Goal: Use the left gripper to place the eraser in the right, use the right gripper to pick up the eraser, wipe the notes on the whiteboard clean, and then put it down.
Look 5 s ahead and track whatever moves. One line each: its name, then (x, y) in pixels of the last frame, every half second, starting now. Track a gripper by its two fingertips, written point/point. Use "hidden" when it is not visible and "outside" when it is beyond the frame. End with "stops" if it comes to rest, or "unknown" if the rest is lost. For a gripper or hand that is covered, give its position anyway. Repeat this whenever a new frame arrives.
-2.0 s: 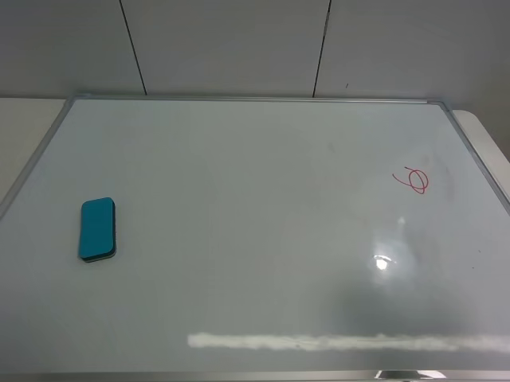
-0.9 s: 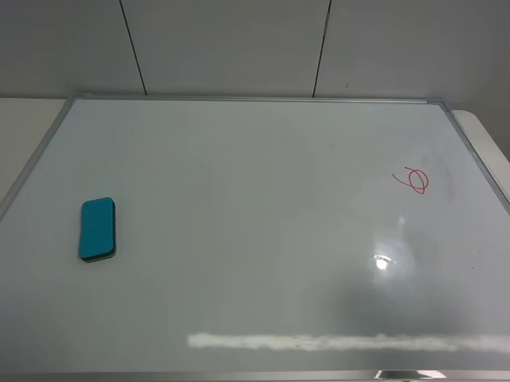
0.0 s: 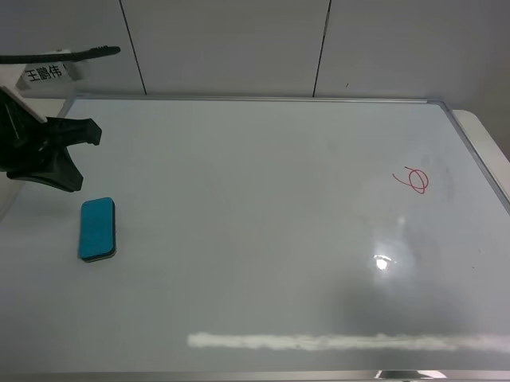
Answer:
teal whiteboard eraser: (97, 230) (97, 230) (98, 230) (133, 227) (217, 227) (316, 244) (395, 253) (403, 238) (394, 230) stops
left gripper: (80, 189)/(72, 192) (96, 220)/(87, 222) (100, 227)/(92, 229) (136, 228)/(128, 231) (218, 227)/(210, 231) (318, 242)/(310, 246) (397, 250)/(389, 254) (407, 223)/(398, 226) (401, 153)/(394, 152) (243, 120)/(234, 124) outside

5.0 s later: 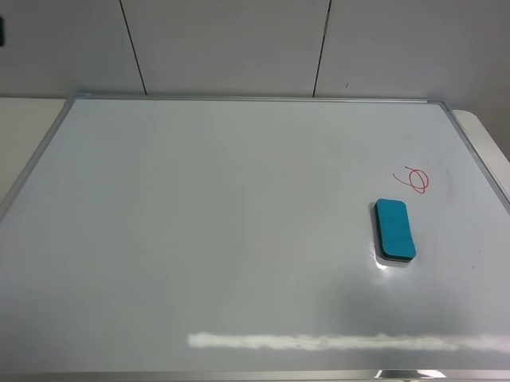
right gripper: outside outside outside outside outside outside outside outside outside (496, 193)/(508, 210) (416, 203)/(486, 220)

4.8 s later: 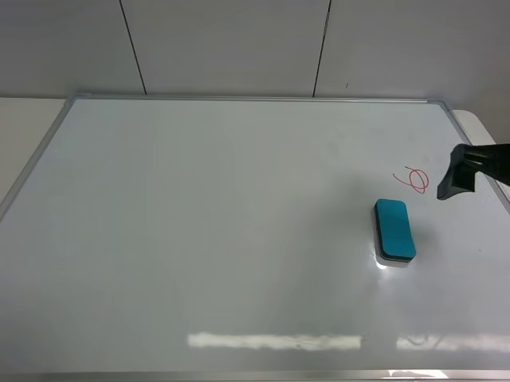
teal whiteboard eraser: (394, 230) (394, 230) (394, 230) (394, 230) (394, 230) (394, 230) (394, 230) (394, 230) (395, 227) (402, 217) (415, 199)
right gripper: (439, 198)/(508, 215) (384, 211)/(453, 226) (369, 222)/(435, 236) (362, 225)/(428, 240) (362, 232)/(428, 245) (363, 236)/(429, 248) (360, 232)/(425, 244) (359, 230)/(422, 241) (369, 230)/(418, 237) (384, 222)/(419, 225) (398, 202)/(433, 206)

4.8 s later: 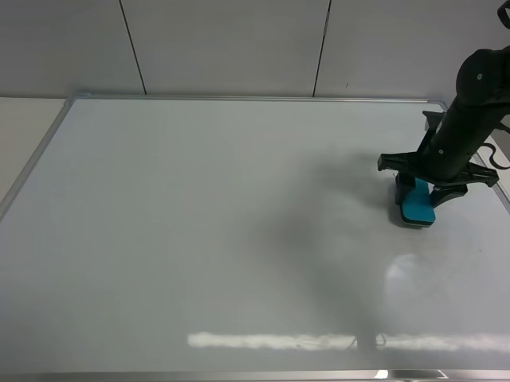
teal whiteboard eraser: (415, 200) (416, 197) (410, 191) (382, 175) (427, 171) (405, 156) (382, 141) (386, 140) (397, 186) (407, 227) (401, 238)
right gripper: (398, 203)/(433, 207) (399, 199)/(433, 205) (394, 193)/(426, 200) (366, 178)/(397, 181) (412, 177)/(443, 178) (389, 162)/(421, 162) (366, 148)/(398, 146) (368, 147)/(402, 146) (378, 192)/(416, 192) (385, 229)/(426, 231) (362, 213)/(418, 220)

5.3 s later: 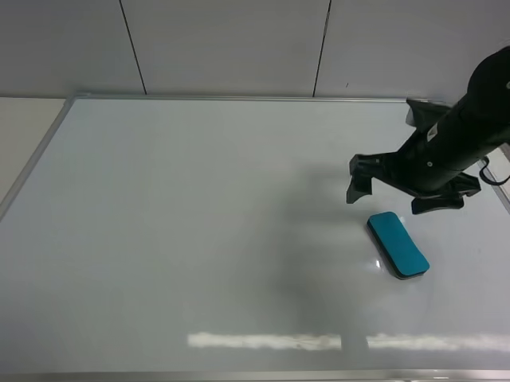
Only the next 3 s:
right gripper: (348, 202)/(414, 213) (491, 61)/(506, 73) outside outside outside outside outside

